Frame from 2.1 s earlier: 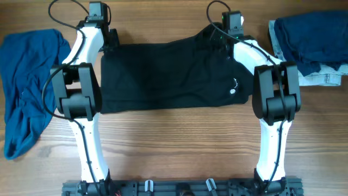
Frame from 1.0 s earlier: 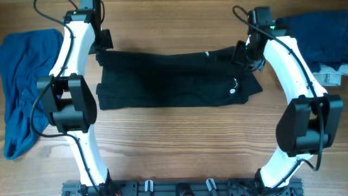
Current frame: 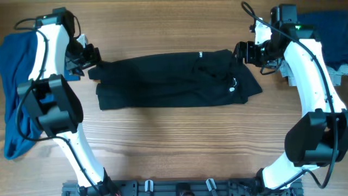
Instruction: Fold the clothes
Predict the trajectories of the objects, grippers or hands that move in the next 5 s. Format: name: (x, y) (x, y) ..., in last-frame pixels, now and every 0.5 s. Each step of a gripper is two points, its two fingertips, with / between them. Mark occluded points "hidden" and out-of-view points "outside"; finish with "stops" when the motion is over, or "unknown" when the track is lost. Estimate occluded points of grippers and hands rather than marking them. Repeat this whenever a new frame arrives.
robot's left gripper: (86, 74)/(104, 68) (99, 88)/(113, 83) (96, 84)/(113, 75) (104, 79)/(114, 77) (114, 85)/(117, 84) (110, 91)/(121, 87) (91, 93)/(108, 85) (104, 90)/(114, 74) (105, 98)/(114, 83) (105, 93)/(109, 87) (102, 101)/(114, 82)

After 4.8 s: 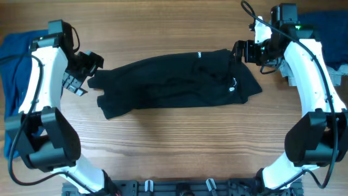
black shirt with white logo: (176, 82) (177, 82) (177, 82) (177, 82) (177, 82) (182, 81) (193, 80) stops
robot's left gripper: (87, 90)/(102, 69) (103, 108)/(111, 89) (100, 102)/(106, 82) (98, 97)/(104, 78) (102, 87)/(102, 87) (119, 66)/(119, 66) (162, 59)/(162, 59) (168, 73)/(190, 64) (121, 67)/(139, 64) (132, 74)/(144, 75) (139, 75)/(141, 76)

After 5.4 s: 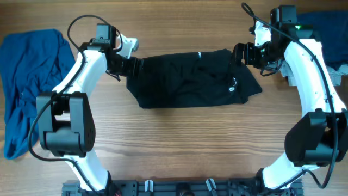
black shirt with white logo: (193, 81) (196, 81) (199, 81) (202, 81) (201, 80) (201, 80) (201, 80) (203, 80) (198, 79) (181, 79) (168, 81)
robot's left gripper: (133, 70)/(146, 72) (135, 76)/(141, 77) (153, 56)/(153, 56) (178, 79)/(198, 91) (171, 62)/(188, 68) (179, 62)/(200, 69) (136, 58)/(163, 61) (113, 60)/(140, 59) (91, 64)/(118, 59) (91, 62)/(118, 58) (91, 61)/(118, 56)
robot's right gripper: (230, 62)/(253, 65) (230, 62)/(253, 65) (230, 62)/(253, 65) (230, 62)/(253, 66) (230, 60)/(253, 63) (230, 59)/(254, 63) (245, 68)/(264, 75) (241, 79)/(242, 79) (247, 65)/(247, 65) (165, 70)/(165, 70) (138, 81)/(143, 78)

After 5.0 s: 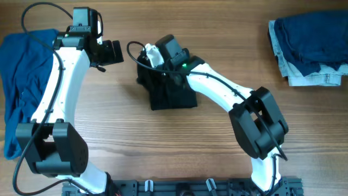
black shirt with white logo: (168, 81) (166, 83) (166, 83) (166, 83) (170, 81) (176, 78) (179, 78) (193, 68) (207, 58) (212, 53) (216, 51)
robot's left gripper: (91, 61)/(118, 56) (90, 59)/(118, 54) (92, 64)/(117, 55) (98, 67)/(122, 59) (98, 65)/(122, 56) (98, 63)/(121, 55) (97, 61)/(121, 53) stops
robot's right gripper: (138, 81)/(143, 78) (141, 80)/(163, 72) (151, 70)/(172, 63) (166, 45)/(192, 42) (186, 110)/(186, 110) (210, 71)/(211, 72) (194, 67)/(213, 80) (157, 83)/(172, 101) (197, 65)/(212, 83) (224, 51)/(242, 68) (227, 62)/(236, 82)

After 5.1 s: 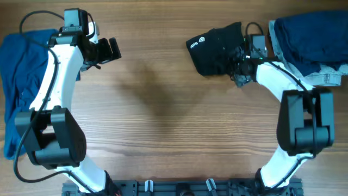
black shirt with white logo: (217, 50) (216, 51) (215, 52) (250, 20) (301, 14) (323, 28) (324, 40) stops
robot's left gripper: (95, 61)/(119, 53) (95, 61)/(119, 53) (95, 61)/(119, 53) (95, 61)/(119, 53) (95, 59)/(119, 51) (95, 57)/(119, 50) (95, 57)/(119, 50) (95, 58)/(119, 49) (77, 62)/(107, 54) (70, 57)/(103, 50) (83, 89)/(114, 91)
robot's right gripper: (225, 56)/(234, 75) (221, 57)/(222, 58) (225, 51)/(225, 52) (268, 8)/(269, 8) outside (338, 32)/(339, 33) (329, 59)/(332, 74) (281, 36)/(302, 30) (233, 54)/(256, 29) stops

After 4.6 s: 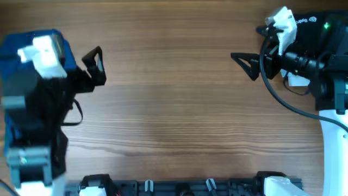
robot's left gripper: (64, 51)/(99, 47) (85, 92)/(115, 94) (90, 98)/(118, 101) (95, 103)/(122, 105) stops
robot's right gripper: (233, 54)/(255, 29) (233, 54)/(255, 29) (233, 54)/(255, 29) (233, 54)/(255, 29) (233, 54)/(257, 29) (227, 109)/(254, 91) (230, 110)/(258, 97) stops

